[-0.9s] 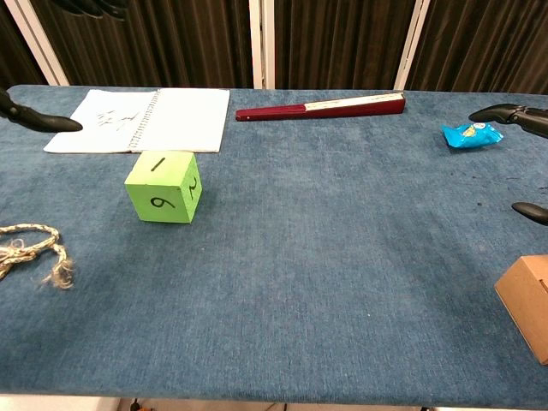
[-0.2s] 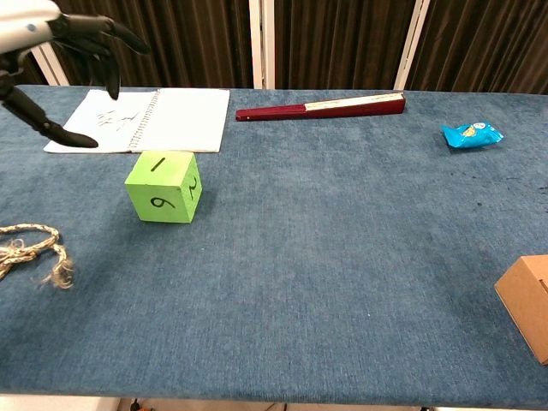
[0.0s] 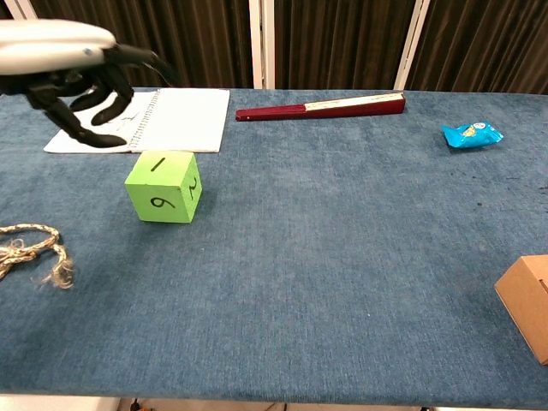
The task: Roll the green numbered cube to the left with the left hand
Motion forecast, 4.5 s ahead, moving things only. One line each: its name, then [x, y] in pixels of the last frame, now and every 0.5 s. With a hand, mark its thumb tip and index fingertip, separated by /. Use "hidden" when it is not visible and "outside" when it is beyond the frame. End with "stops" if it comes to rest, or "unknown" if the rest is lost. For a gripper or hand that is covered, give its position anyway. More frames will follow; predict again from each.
green numbered cube: [164, 186] [164, 186] [164, 186] [152, 186] [122, 187] [90, 190] [104, 196] [117, 197] [108, 201] [108, 201]
left robot hand: [126, 142]/[174, 79] [183, 133]/[226, 134] [185, 157]/[217, 165] [153, 151]/[180, 161] [104, 145]/[126, 154] [54, 160]/[80, 158] [46, 174]/[74, 180] [49, 181]/[77, 202] [28, 161]/[67, 170] outside

